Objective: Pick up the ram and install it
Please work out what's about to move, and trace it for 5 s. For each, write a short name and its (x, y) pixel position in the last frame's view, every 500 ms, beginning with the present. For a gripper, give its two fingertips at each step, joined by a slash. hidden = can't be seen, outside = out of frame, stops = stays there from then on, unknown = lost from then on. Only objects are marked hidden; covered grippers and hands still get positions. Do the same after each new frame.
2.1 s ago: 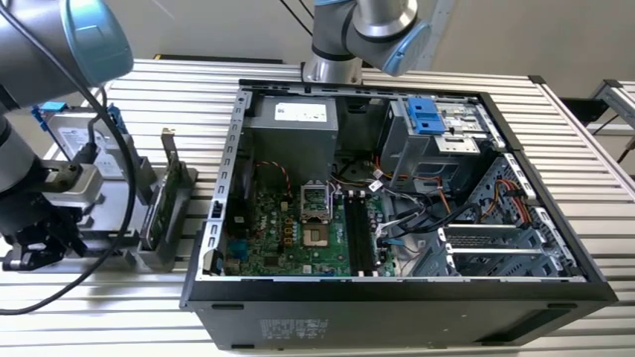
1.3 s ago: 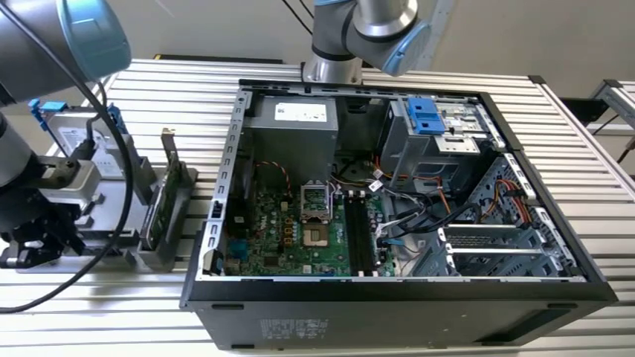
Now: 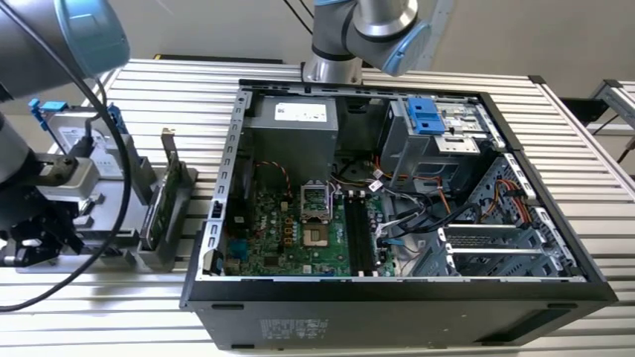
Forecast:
RAM stick: (69, 250) (68, 248) (67, 247) (65, 246) (64, 245) (63, 244) (62, 243) (61, 242) stops
gripper: (77, 253)/(77, 253) (75, 252)/(75, 252) (74, 251)/(74, 251) (73, 250)/(73, 250) (72, 249)/(72, 249) (70, 247)/(70, 247) (69, 246)/(69, 246) (68, 245)/(68, 245) stops

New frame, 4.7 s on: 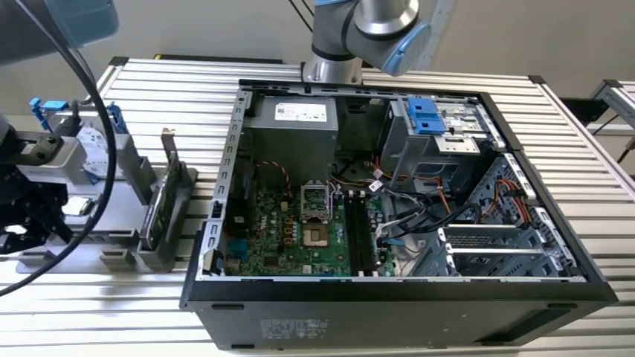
RAM stick: (59, 240) (57, 239) (56, 238) (55, 237) (54, 236) (53, 234) (52, 233) (50, 232) (49, 231) stops
gripper: (65, 243)/(65, 243) (64, 242)/(64, 242) (63, 241)/(63, 241) (62, 240)/(62, 240) (61, 238)/(61, 238) (60, 238)/(60, 238) (58, 236)/(58, 236) (57, 235)/(57, 235) (56, 234)/(56, 234) stops

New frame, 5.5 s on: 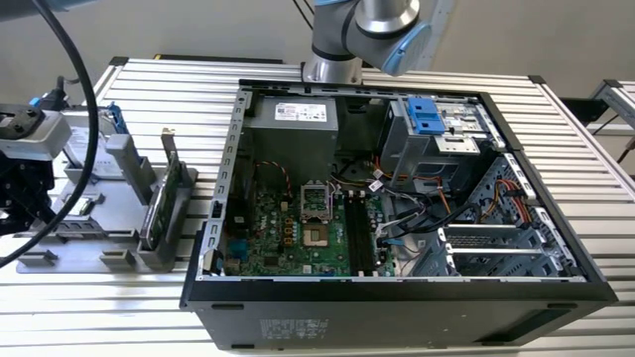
RAM stick: (46, 226) (44, 225) (43, 224) (42, 223) (41, 221) (40, 220) stops

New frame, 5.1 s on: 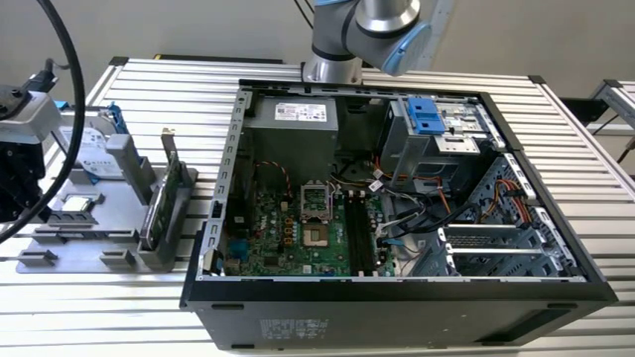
RAM stick: (36, 217) (35, 217) (34, 216) (34, 215) (33, 215) (32, 213) (31, 212) (29, 210) (27, 208) (25, 206) (23, 204)
gripper: (43, 222)/(43, 222) (42, 221)/(42, 221) (41, 220)/(41, 220) (40, 219)/(40, 219) (39, 219)/(39, 219) (38, 218)/(38, 218) (37, 216)/(37, 216) (35, 215)/(35, 215) (33, 213)/(33, 213) stops

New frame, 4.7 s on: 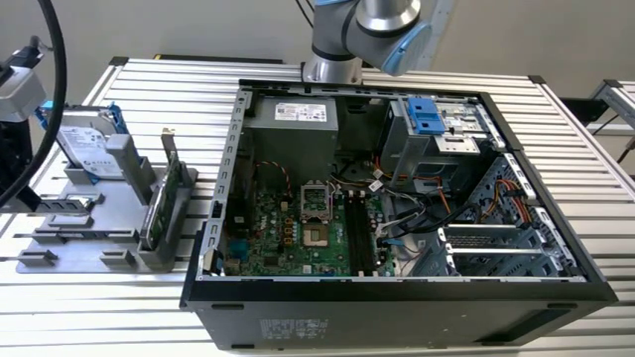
RAM stick: (24, 205) (22, 203) (20, 201) (18, 200) (16, 197) (14, 195) (12, 193) (10, 190) (8, 188) (7, 186) (5, 184)
gripper: (31, 211)/(31, 211) (29, 209)/(29, 209) (26, 207)/(26, 207) (24, 204)/(24, 204) (21, 202)/(21, 202) (18, 199)/(18, 199) (16, 198)/(16, 198) (14, 195)/(14, 195) (12, 193)/(12, 193) (9, 191)/(9, 191) (7, 189)/(7, 189)

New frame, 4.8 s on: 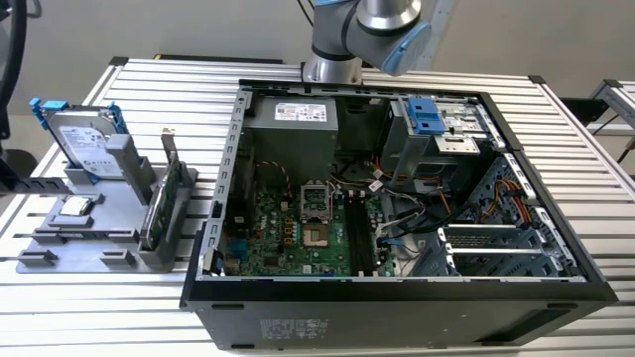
RAM stick: (6, 184) (4, 183) (2, 181) (1, 179) (0, 177) (0, 173) (0, 169) (0, 165) (0, 161) (0, 157) (0, 153)
gripper: (8, 190)/(8, 190) (6, 188)/(6, 188) (3, 186)/(3, 186) (1, 184)/(1, 184) outside outside outside outside outside (2, 161)/(2, 161) (4, 156)/(4, 156)

